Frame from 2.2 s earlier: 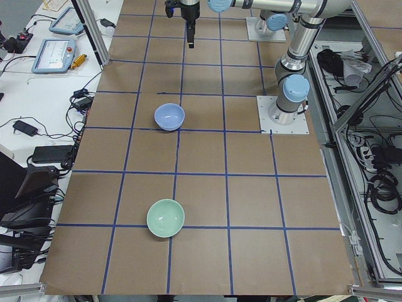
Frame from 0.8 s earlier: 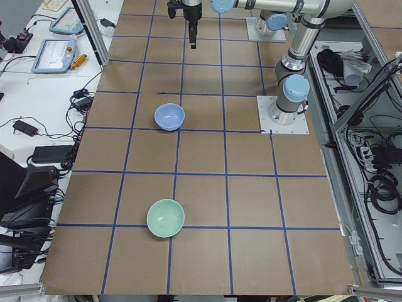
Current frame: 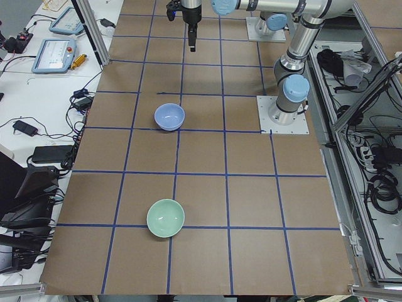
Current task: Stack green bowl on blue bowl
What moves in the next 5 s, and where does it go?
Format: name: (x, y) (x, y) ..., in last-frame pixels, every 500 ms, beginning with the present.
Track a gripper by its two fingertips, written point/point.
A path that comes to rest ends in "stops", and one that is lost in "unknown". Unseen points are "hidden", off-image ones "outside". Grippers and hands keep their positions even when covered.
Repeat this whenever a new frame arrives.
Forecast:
robot's left gripper: (192, 53)/(194, 41) (187, 67)/(192, 53) (186, 88)/(193, 73) (184, 109)/(195, 94) (179, 130)/(194, 116) (181, 155)/(198, 141) (181, 180)/(201, 169) (176, 195)/(198, 189) (175, 205)/(196, 202) (175, 213)/(196, 210) (173, 218)/(194, 215)

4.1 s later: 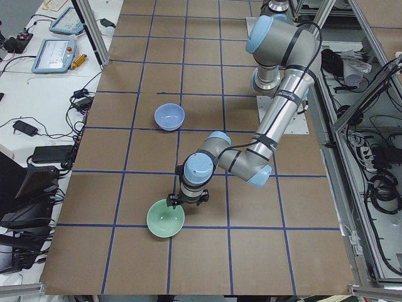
green bowl: (165, 218) (165, 218) (165, 218) (165, 218) (165, 218) (168, 219) (170, 220) (170, 221) (169, 221) (162, 196) (153, 166)
robot's left gripper: (175, 206)/(196, 203) (175, 213)/(196, 211) (173, 218)/(194, 216) (175, 220)/(196, 217) (176, 220)/(196, 218) (179, 221)/(194, 219) (186, 221)/(188, 221) (186, 221)/(188, 221) (186, 220)/(188, 220) (185, 209)/(186, 209) (171, 173)/(173, 172)

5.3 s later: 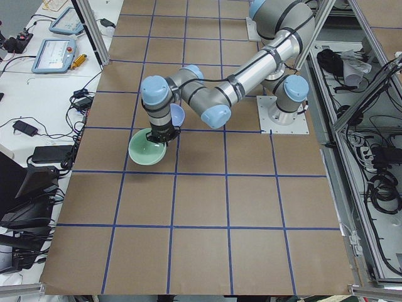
green bowl: (147, 147) (153, 133) (159, 120) (164, 109) (166, 111) (169, 113) stops
robot's left gripper: (165, 144)/(167, 143) (167, 108)/(168, 108) (174, 99)/(175, 98) (177, 105)/(178, 104) (180, 107)/(181, 107) (181, 109)/(187, 105) (172, 104)/(186, 97) (174, 94)/(184, 83) (183, 75)/(187, 62) (189, 62)/(191, 49) (194, 53)/(195, 40)

